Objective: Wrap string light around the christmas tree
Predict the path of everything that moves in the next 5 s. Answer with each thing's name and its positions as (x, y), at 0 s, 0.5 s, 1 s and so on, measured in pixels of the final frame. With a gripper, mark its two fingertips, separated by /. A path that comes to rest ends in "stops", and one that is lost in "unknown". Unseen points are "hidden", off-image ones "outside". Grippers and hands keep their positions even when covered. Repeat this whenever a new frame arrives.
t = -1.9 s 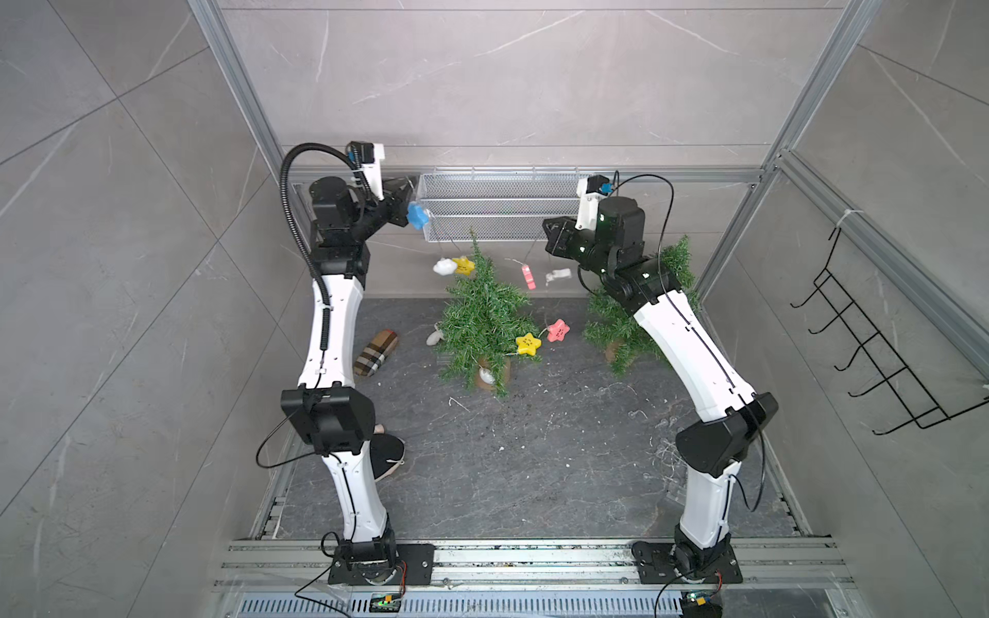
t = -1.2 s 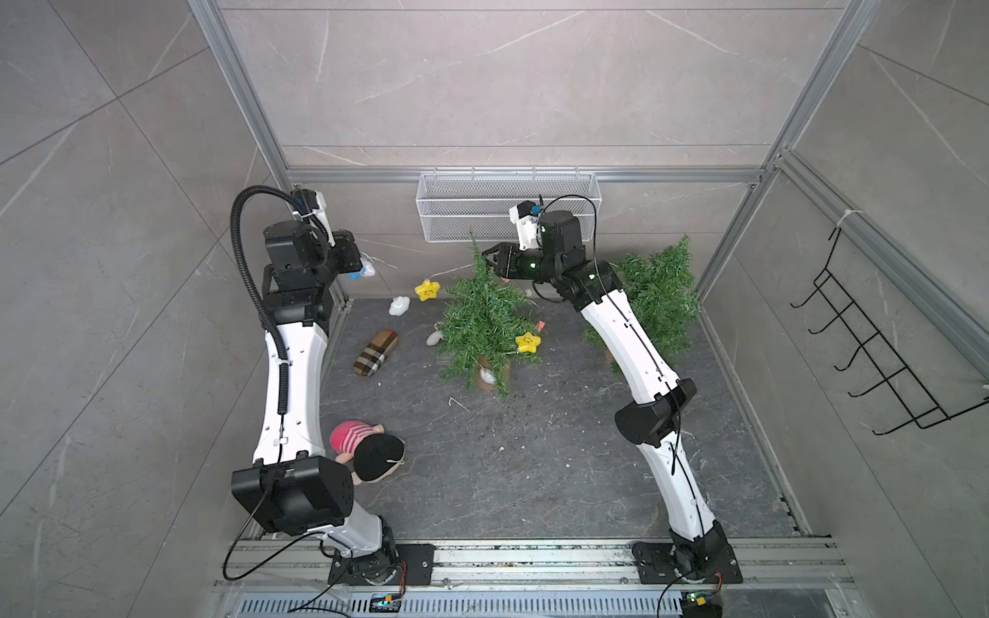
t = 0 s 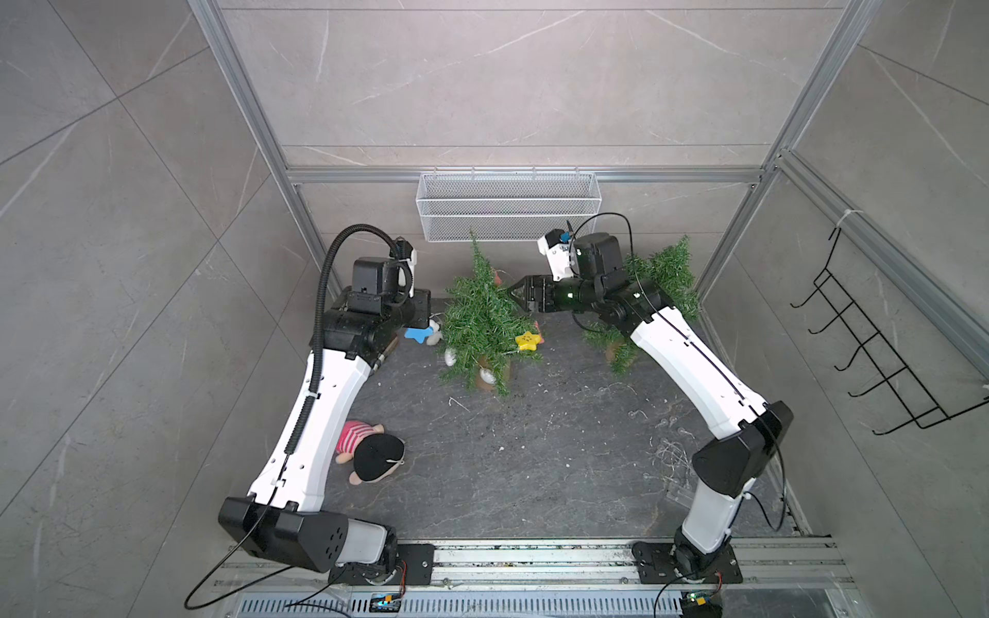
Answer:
string light with stars and clouds: (474, 335) (481, 337) (485, 340) (487, 341) (487, 341) (487, 343) (489, 340) (492, 337) (494, 334) stops
robot's left gripper: (417, 299)/(419, 300) (445, 317)/(447, 317) (461, 321)/(462, 321) (469, 333)/(470, 333) (471, 337)/(472, 338) (465, 339)/(466, 339) (455, 374)/(464, 376) (446, 367)/(461, 371) (428, 345)/(445, 348) (428, 343)/(444, 345) (430, 337)/(446, 339)
robot's right gripper: (509, 292)/(534, 290) (507, 338)/(528, 332) (474, 391)/(480, 386) (467, 372)/(476, 367) (474, 370)/(489, 362) (482, 366)/(483, 366) (516, 386)/(517, 385) (537, 357)/(538, 356) (526, 293)/(527, 292) (516, 252)/(517, 252) (512, 239)/(513, 239)

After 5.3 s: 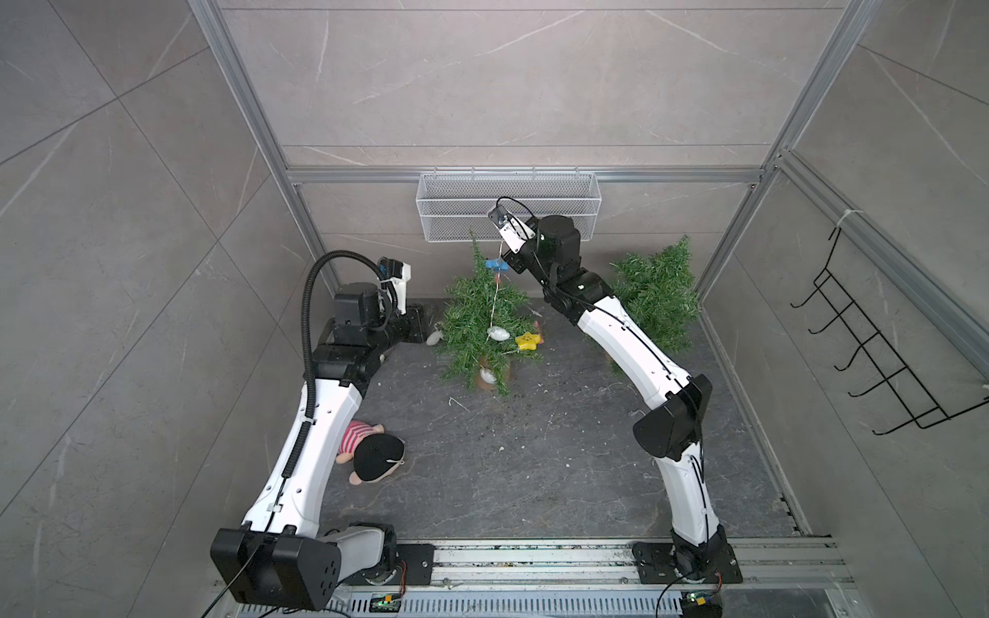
robot's left gripper: (421, 308)/(437, 309) (424, 266)/(442, 268) (444, 256)/(459, 259) (450, 255)/(464, 259) (465, 257)/(478, 261) (473, 250)/(475, 251) (466, 252)/(468, 252) (456, 247)/(458, 248) (454, 253)/(456, 254) (451, 248)/(453, 249) (445, 244)/(448, 245)
robot's right gripper: (506, 225)/(507, 224) (481, 243)/(481, 243) (476, 243)/(476, 243) (469, 239)/(470, 239) (465, 242)/(466, 241) (465, 243)/(466, 242) (464, 248)/(467, 244) (466, 255)/(473, 248) (472, 260)/(484, 251) (480, 261)/(495, 251) (491, 267)/(506, 257)

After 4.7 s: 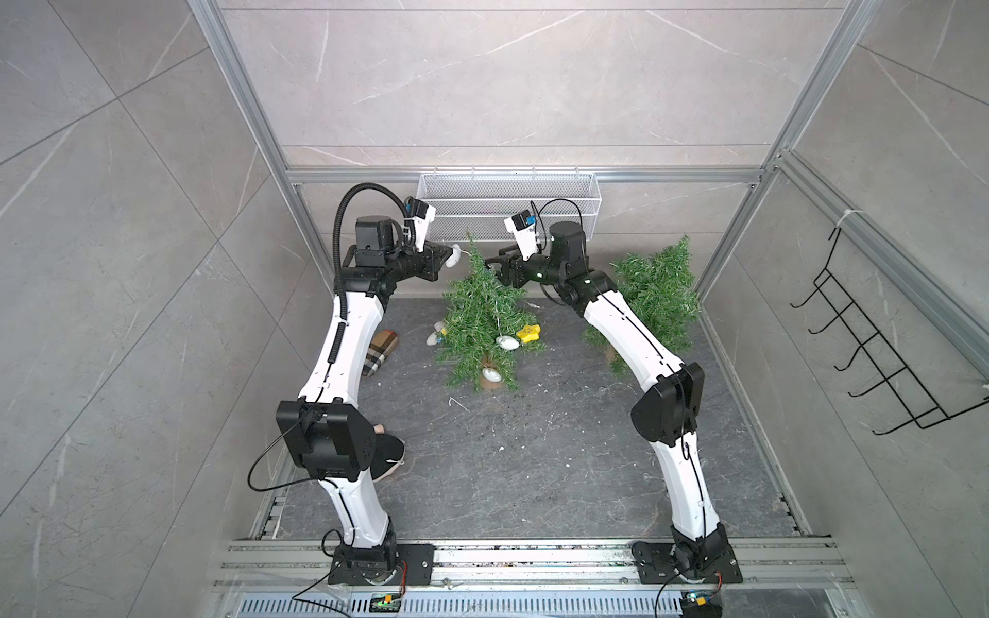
robot's left gripper: (448, 250)/(451, 251) (448, 253)/(451, 253) (453, 276)/(456, 277) (462, 291)/(464, 291) (463, 309)/(476, 311) (433, 342)/(453, 335) (429, 369)/(443, 354) (447, 391)/(461, 372) (463, 381)/(470, 372) (462, 371)/(463, 370) (451, 373)/(451, 373)
robot's right gripper: (484, 262)/(498, 252) (498, 266)/(514, 258) (511, 276)/(527, 269) (514, 288)/(530, 281) (524, 295)/(541, 289) (539, 323)/(557, 327) (534, 351)/(551, 360) (528, 352)/(541, 360) (529, 353)/(535, 357) (529, 351)/(530, 352) (522, 354)/(522, 354)

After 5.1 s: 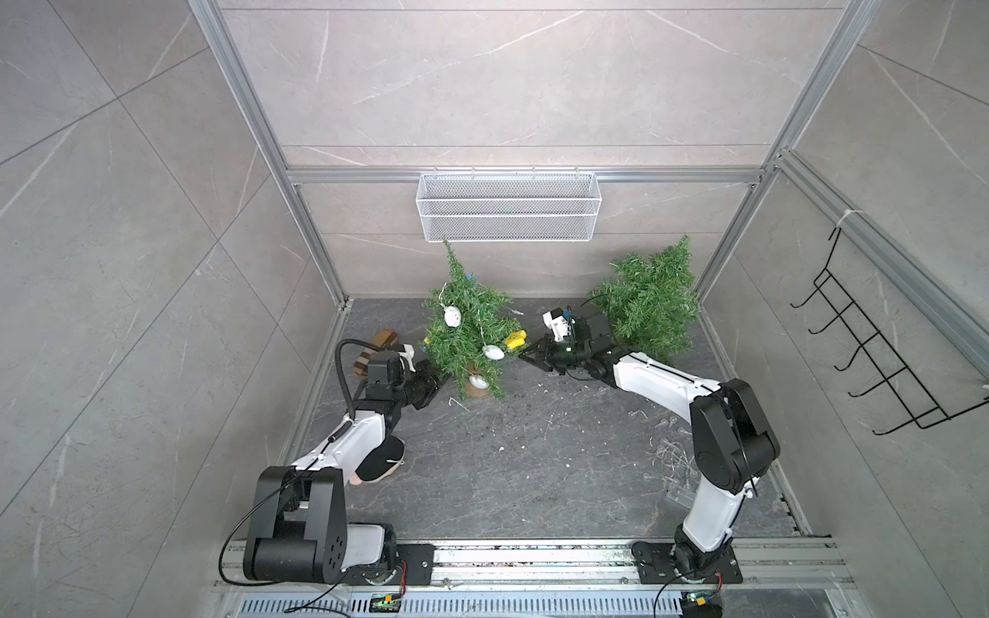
string light with stars and clouds: (476, 332) (437, 335) (399, 335) stops
pointed small christmas tree: (470, 332) (428, 335) (388, 335) stops
robot's left gripper: (448, 374)/(448, 373) (412, 374)/(413, 373) (377, 373)/(378, 372) (361, 390)/(371, 376) (321, 410)/(338, 387) (339, 348)/(369, 340) (487, 350)/(512, 362) (536, 370)/(557, 380) (576, 377)/(598, 381) (602, 370)/(626, 369) (620, 370)/(628, 368)
robot's right gripper: (519, 355)/(520, 355) (483, 363)/(483, 364) (442, 365)/(442, 366) (432, 358)/(438, 363) (438, 364)/(452, 373) (475, 362)/(491, 369) (532, 380)/(554, 378) (585, 386)/(610, 386) (637, 366)/(661, 373) (635, 352)/(655, 361) (635, 347)/(642, 351)

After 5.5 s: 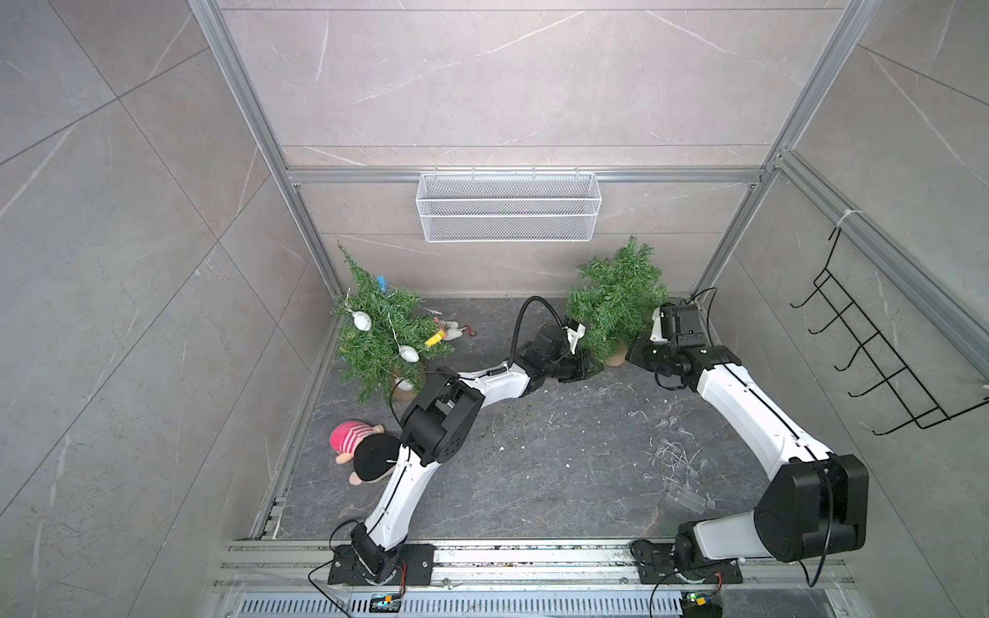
bushy small christmas tree: (617, 304) (599, 316) (585, 325) stops
clear wire string light with battery box: (677, 467) (677, 467) (677, 467) (677, 467) (677, 467) (677, 467) (667, 453) (645, 422) (639, 400) stops
robot's left gripper: (604, 369)/(605, 369) (596, 377)/(597, 377) (567, 391)/(568, 391) (551, 398)/(567, 399) (532, 407)/(551, 410) (534, 409)/(554, 419) (534, 409)/(553, 420) (535, 409)/(554, 420) (537, 409)/(556, 420) (558, 425)/(575, 440) (557, 423)/(574, 438)
robot's right gripper: (631, 351)/(632, 351) (623, 363)/(624, 363) (590, 385)/(591, 385) (587, 388)/(608, 394) (633, 430)/(658, 440) (641, 450)/(663, 459) (647, 456)/(653, 458) (642, 383)/(644, 384) (639, 373)/(655, 381) (621, 389)/(629, 399) (623, 382)/(628, 391)

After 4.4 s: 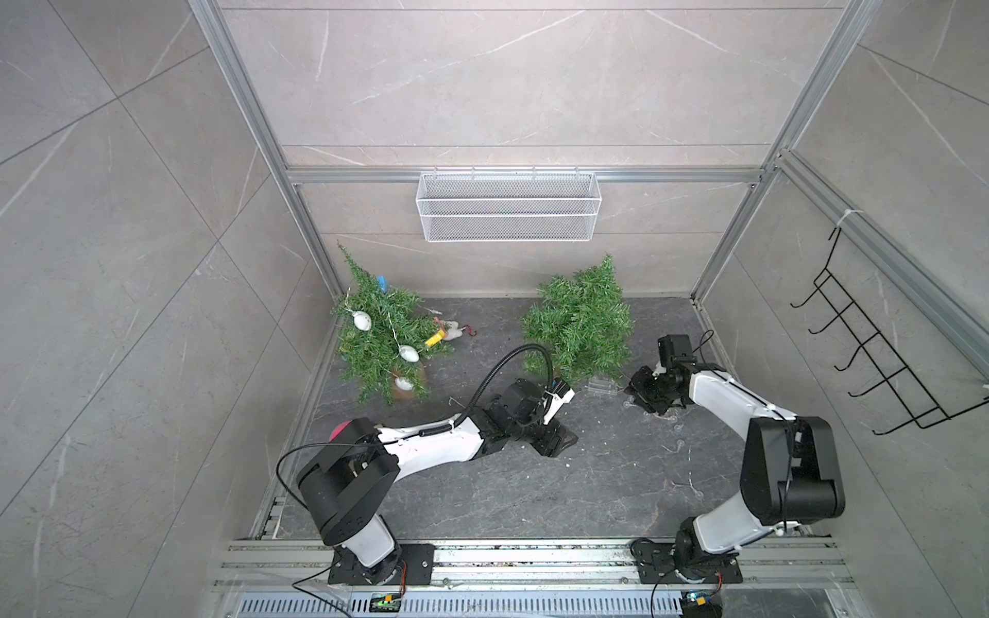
clear wire string light with battery box: (637, 400) (637, 400) (641, 400) (645, 408) (630, 425) (611, 428) (609, 424) (612, 424) (610, 428) (606, 431) (596, 423)
robot's left gripper: (559, 425)/(576, 440) (557, 423)/(574, 438) (555, 419)/(572, 434) (570, 414)/(587, 431) (589, 415)/(604, 430) (545, 420)/(560, 433) (541, 413)/(559, 426) (545, 443)/(563, 457) (554, 449)/(561, 455) (554, 447)/(555, 447) (528, 411)/(528, 412)
robot's right gripper: (625, 391)/(634, 401) (621, 382)/(627, 393) (627, 382)/(627, 382) (639, 383)/(640, 384) (611, 417)/(612, 418) (551, 451)/(557, 455) (585, 429)/(600, 439) (617, 434)/(631, 445) (621, 433)/(636, 443) (627, 421)/(642, 429) (616, 410)/(634, 413)

